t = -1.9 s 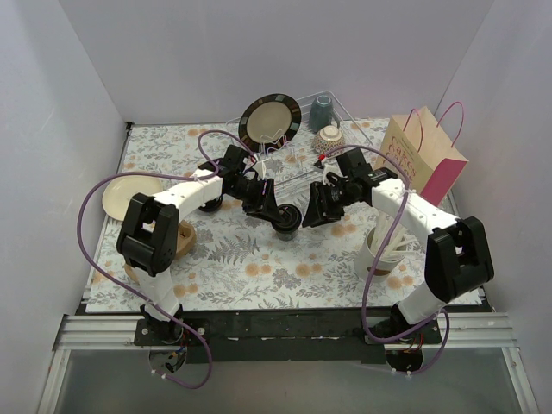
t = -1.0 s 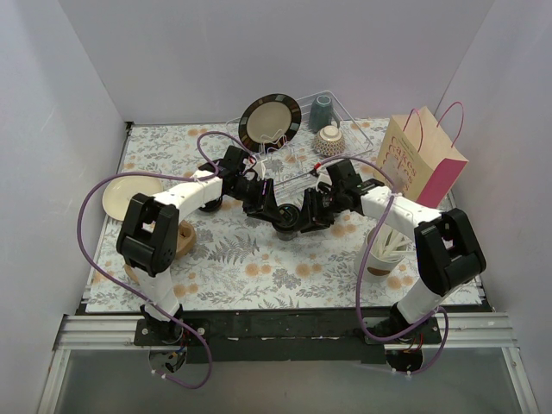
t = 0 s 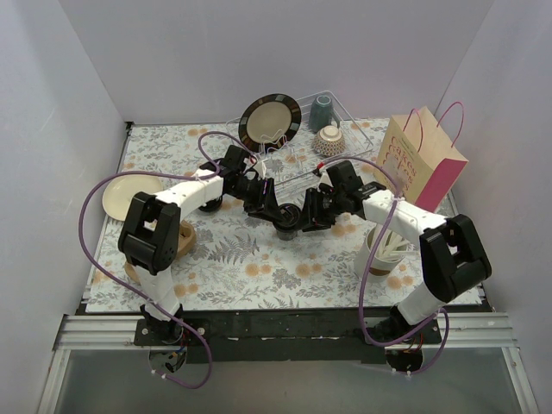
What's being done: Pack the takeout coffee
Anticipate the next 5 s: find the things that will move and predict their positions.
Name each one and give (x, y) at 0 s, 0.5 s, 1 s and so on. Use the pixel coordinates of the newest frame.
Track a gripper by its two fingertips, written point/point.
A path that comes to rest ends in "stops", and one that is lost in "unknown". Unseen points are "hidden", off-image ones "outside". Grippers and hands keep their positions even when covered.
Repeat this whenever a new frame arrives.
robot's right gripper: (296, 227)/(303, 228) (295, 206)/(307, 206) (294, 211)/(306, 210) (295, 211)/(304, 210) (295, 210)/(304, 210) (300, 215)/(307, 216) (298, 216)/(304, 217) (304, 215)/(309, 215) (300, 217)/(304, 218) stops

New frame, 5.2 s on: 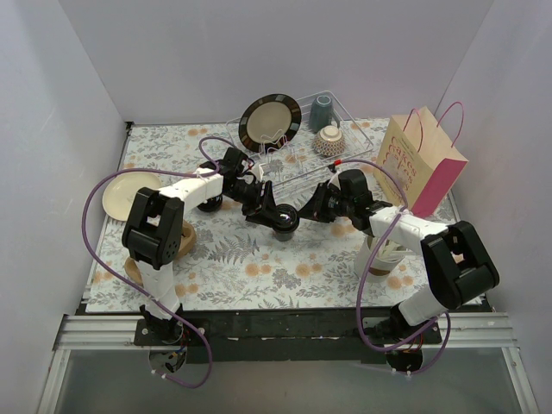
robot's left gripper: (272, 228)/(280, 225) (271, 228)/(279, 225) (268, 225)/(277, 222) (269, 223)/(276, 222) (269, 223)/(276, 221) (269, 221)/(276, 220) (271, 218)/(278, 218) (272, 219)/(279, 219) stops
robot's right gripper: (298, 216)/(300, 217) (297, 215)/(298, 216) (296, 219)/(298, 220) (299, 216)/(303, 216) (300, 215)/(304, 215) (299, 211)/(302, 212) (299, 209)/(303, 210) (298, 208)/(302, 209) (299, 209)/(301, 209) (299, 211)/(301, 211) (301, 198)/(304, 198)

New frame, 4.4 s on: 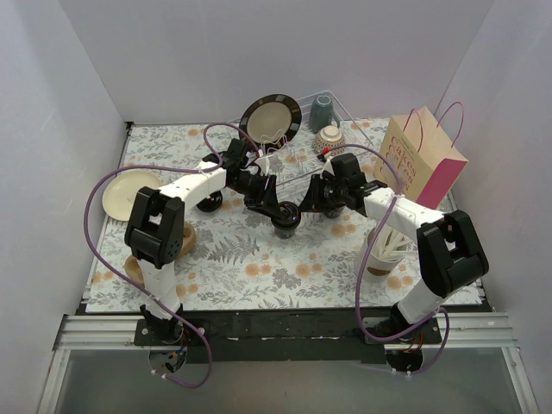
robot's right gripper: (299, 211)/(301, 211) (301, 202)/(304, 202) (300, 201)/(303, 201) (299, 201)/(302, 201) (301, 203)/(303, 203) (300, 202)/(303, 202) (309, 188)/(314, 189) (314, 211)/(318, 212) (308, 213)/(311, 214) stops

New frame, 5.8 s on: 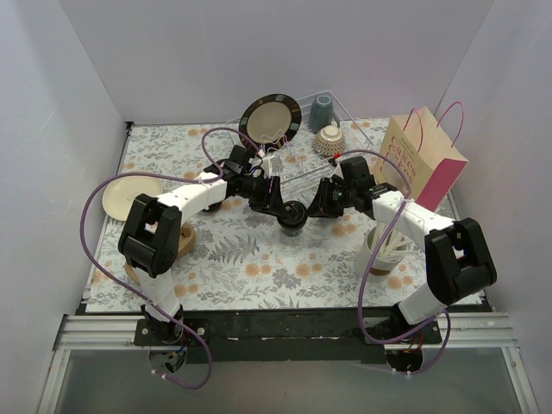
robot's left gripper: (278, 219)/(285, 219) (279, 218)/(286, 218) (279, 218)/(286, 218) (279, 218)/(286, 218) (280, 219)/(287, 218) (278, 216)/(288, 216) (272, 223)/(290, 222) (264, 225)/(289, 223) (261, 218)/(287, 217) (259, 213)/(286, 211) (258, 197)/(285, 192)
robot's right gripper: (305, 214)/(309, 215) (307, 214)/(310, 215) (305, 217)/(309, 218) (305, 219)/(308, 220) (306, 222)/(307, 222) (306, 213)/(311, 214) (304, 204)/(309, 205) (303, 203)/(308, 204) (302, 202)/(307, 202) (300, 202)/(305, 203) (291, 195)/(296, 196)

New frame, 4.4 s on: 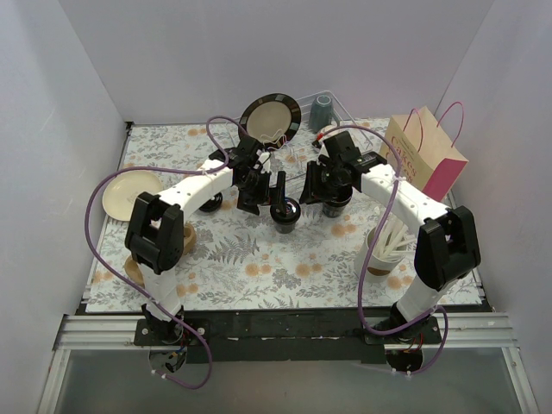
robot's left gripper: (259, 214)/(286, 212) (260, 203)/(287, 199) (253, 207)/(261, 203) (260, 212)/(266, 209) (261, 214)/(269, 211) (262, 211)/(270, 207) (263, 212)/(270, 209) (254, 212)/(273, 207) (255, 200)/(278, 197) (275, 194)/(299, 198) (272, 199)/(297, 206)
robot's right gripper: (300, 202)/(305, 202) (292, 197)/(297, 197) (287, 201)/(292, 201) (288, 206)/(292, 206) (286, 207)/(290, 206) (286, 206)/(290, 206) (287, 207)/(290, 207) (288, 205)/(292, 205) (277, 186)/(296, 186) (327, 170)/(356, 169) (329, 180)/(358, 179)

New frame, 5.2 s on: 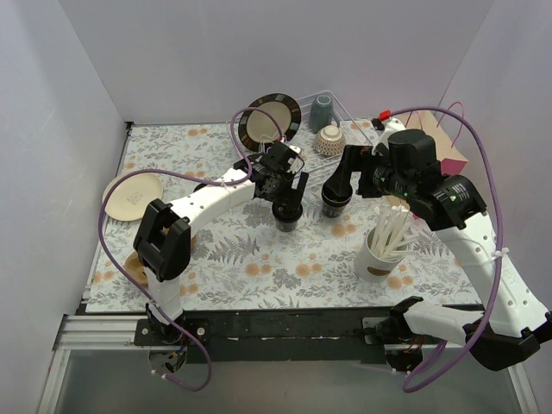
black lidded coffee cup: (287, 215) (286, 215) (286, 215) (293, 217) (293, 217) (294, 217) (270, 229) (239, 237) (218, 235) (210, 234) (210, 234)
robot's left gripper: (270, 198)/(296, 205) (275, 199)/(299, 206) (275, 199)/(299, 207) (276, 198)/(301, 207) (280, 201)/(304, 210) (284, 204)/(305, 213) (264, 214)/(286, 223) (212, 226)/(236, 226) (200, 227)/(226, 224) (198, 214)/(231, 210) (221, 176)/(255, 170)
robot's right gripper: (329, 181)/(358, 181) (329, 182)/(359, 182) (331, 182)/(360, 182) (331, 183)/(361, 183) (331, 184)/(360, 184) (331, 184)/(360, 185) (331, 184)/(360, 184) (329, 184)/(358, 184) (329, 184)/(357, 185) (326, 183)/(355, 184) (346, 167)/(374, 173)

